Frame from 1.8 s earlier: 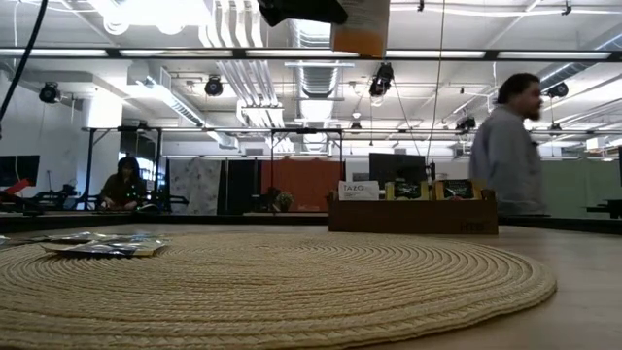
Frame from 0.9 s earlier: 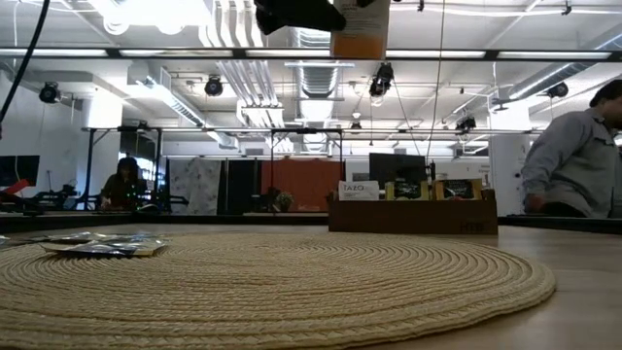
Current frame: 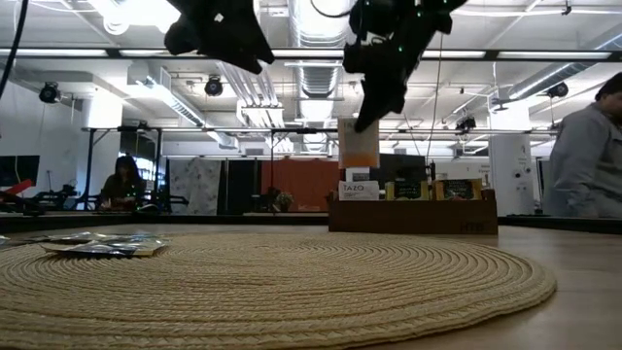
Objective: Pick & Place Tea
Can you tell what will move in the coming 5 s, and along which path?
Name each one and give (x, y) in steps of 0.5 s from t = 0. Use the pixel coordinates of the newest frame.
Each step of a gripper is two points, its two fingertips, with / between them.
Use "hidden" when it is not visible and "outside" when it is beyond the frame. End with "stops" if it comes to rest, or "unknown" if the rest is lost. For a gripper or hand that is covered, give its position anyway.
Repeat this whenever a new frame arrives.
white and orange tea packet: (359, 143) (362, 168) (361, 179) (360, 188) (360, 197) (361, 201) (361, 201) (361, 201) (361, 201) hidden hidden
green and yellow tea packet: (105, 248) (105, 248) (105, 248) (105, 248) (105, 248) (105, 248) (105, 248) (105, 248) (144, 247) (199, 242) (211, 240)
green and yellow tea packet: (124, 238) (124, 238) (124, 238) (124, 238) (124, 238) (124, 238) (124, 238) (124, 238) (127, 237) (150, 235) (155, 234)
round woven placemat: (255, 282) (255, 282) (255, 282) (255, 282) (255, 282) (255, 282) (255, 282) (255, 282) (262, 276) (295, 259) (303, 256)
robot's left gripper: (261, 70)/(273, 61) (257, 73)/(269, 66) (257, 74)/(269, 67) (257, 75)/(268, 67) (248, 84)/(259, 77) (177, 138)/(187, 131) (104, 183)/(93, 168) (97, 227)/(65, 231) (133, 254)/(110, 261) (200, 238)/(216, 228) (210, 191)/(219, 180)
robot's right gripper: (357, 130)/(357, 130) (359, 159)/(359, 159) (361, 173)/(361, 173) (359, 190)/(359, 190) (363, 187)/(365, 188) (347, 129)/(349, 133) (325, 82)/(326, 95) (254, 114)/(263, 133) (252, 175)/(265, 192) (271, 202)/(286, 216) (270, 203)/(284, 215)

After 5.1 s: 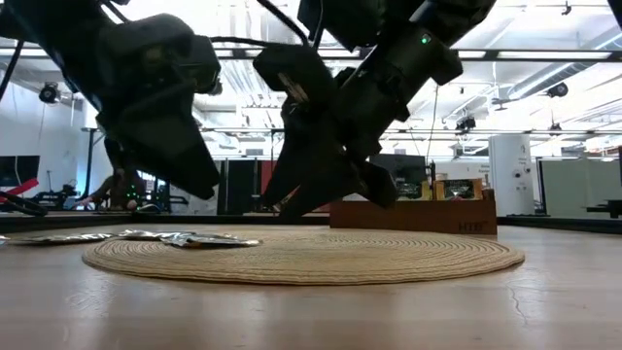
green and yellow tea packet: (212, 240) (211, 240) (213, 238) (262, 240) (289, 236) (320, 220) (350, 204) (340, 139) (323, 120) (311, 110) (301, 118)
green and yellow tea packet: (155, 234) (155, 234) (158, 233) (177, 236) (187, 236) (192, 235) (198, 234) stops
round woven placemat: (303, 256) (303, 255) (306, 254) (347, 256) (359, 257) stops
robot's left gripper: (208, 195)/(215, 184) (189, 249)/(195, 242) (197, 244)/(202, 241) (251, 253)/(261, 245) (273, 251)/(283, 245) (276, 238)/(286, 233) (267, 121)/(274, 107) (293, 82)/(297, 58) (300, 106)/(306, 83) (299, 105)/(303, 84) (299, 97)/(299, 96)
robot's right gripper: (269, 203)/(283, 215) (264, 200)/(276, 211) (258, 191)/(268, 203) (285, 224)/(296, 235) (288, 225)/(300, 237) (297, 218)/(303, 226) (349, 195)/(349, 195) (363, 137)/(363, 138) (341, 114)/(341, 114) (329, 106)/(329, 106) (328, 105)/(328, 106)

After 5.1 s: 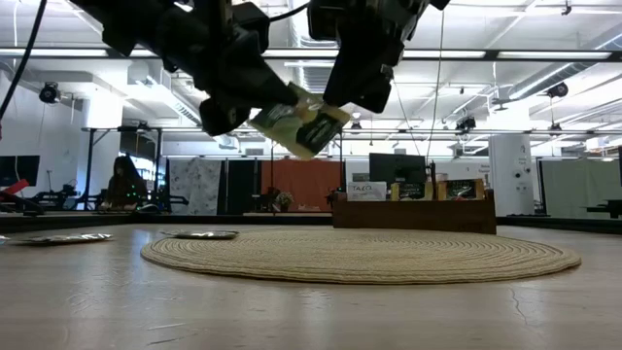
green and yellow tea packet: (299, 121) (303, 62) (306, 42) (308, 21) (311, 1) (313, 9) (366, 88) (404, 156) (407, 182) (409, 188) (410, 201)
robot's left gripper: (293, 106)/(294, 104) (293, 55)/(294, 54) (272, 13)/(272, 12) outside outside (301, 13)/(300, 6) (289, 109)/(296, 89) (288, 110)/(295, 90) (285, 112)/(293, 91) (284, 113)/(291, 93) (280, 117)/(287, 97)
robot's right gripper: (329, 101)/(329, 105) (346, 64)/(350, 75) outside/(351, 8) outside/(317, 13) outside/(317, 8) (319, 10)/(319, 11) (401, 95)/(401, 95) (415, 147)/(415, 147) (416, 177)/(416, 177) (417, 183)/(417, 183) (415, 183)/(417, 183)

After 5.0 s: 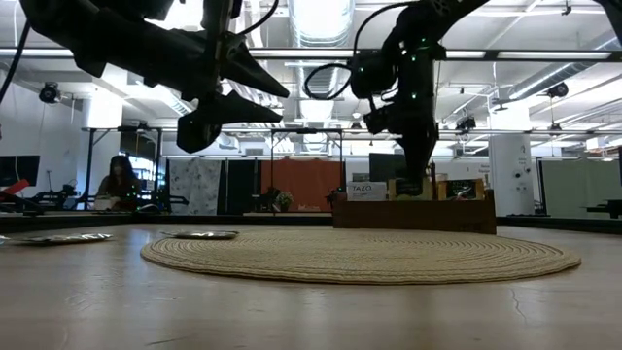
green and yellow tea packet: (199, 234) (199, 234) (199, 234) (199, 234) (200, 234) (204, 231) (203, 223) (202, 223) (202, 224) (201, 224) (199, 219)
robot's left gripper: (280, 117)/(287, 97) (223, 175)/(231, 155) (152, 219)/(164, 212) (161, 228)/(177, 219) (165, 232)/(180, 222) (174, 236)/(189, 224) (192, 224)/(206, 209) (186, 227)/(200, 212) (185, 227)/(199, 213) (178, 232)/(193, 219) (193, 211)/(207, 198)
robot's right gripper: (415, 183)/(417, 183) (390, 125)/(396, 134) (329, 91)/(339, 107) (306, 163)/(315, 173) (248, 201)/(254, 207) (231, 213)/(236, 217) (235, 242)/(240, 245) stops

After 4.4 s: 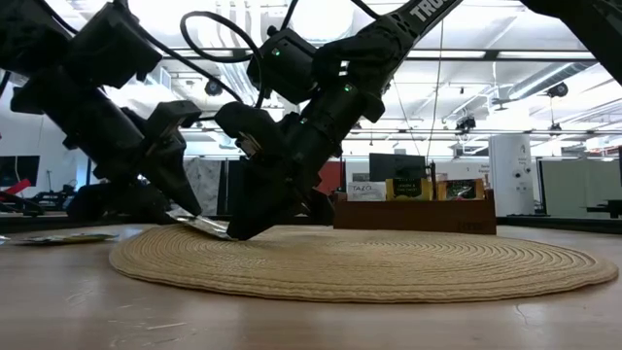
green and yellow tea packet: (201, 226) (200, 220) (198, 215) (200, 206) (206, 192) (213, 177) (252, 116) (268, 101) (278, 110) (299, 90) (312, 38)
robot's left gripper: (184, 228)/(198, 214) (189, 218)/(203, 205) (194, 208)/(205, 197) (183, 212)/(194, 199) (198, 196)/(198, 196) (194, 166)/(194, 166) (234, 111)/(234, 111) (250, 97)/(250, 97) (254, 95)/(255, 90) (244, 76)/(250, 63) (271, 55)/(278, 41)
robot's right gripper: (236, 244)/(241, 247) (237, 244)/(242, 248) (237, 244)/(242, 248) (237, 244)/(242, 248) (228, 237)/(233, 241) (245, 136)/(246, 140) (265, 88)/(264, 95) (268, 92)/(269, 102) (274, 102)/(274, 102) (303, 100)/(303, 100) (321, 34)/(321, 34)

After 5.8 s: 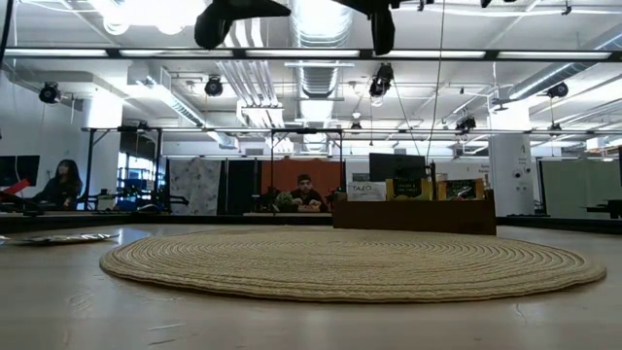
green and yellow tea packet: hidden hidden hidden hidden hidden hidden hidden (353, 47) (355, 48) (358, 59) (367, 80)
robot's left gripper: (290, 12)/outside outside outside outside outside (322, 42)/(323, 41) (342, 62)/(342, 61) (343, 61)/(344, 60) (345, 60)/(345, 59) (343, 67)/(344, 65) (322, 96)/(326, 91)
robot's right gripper: outside outside outside outside outside (357, 14)/(359, 27) (362, 32)/(360, 41) (356, 32)/(355, 41) (356, 38)/(356, 43) (357, 47)/(357, 47) (378, 88)/(378, 88)

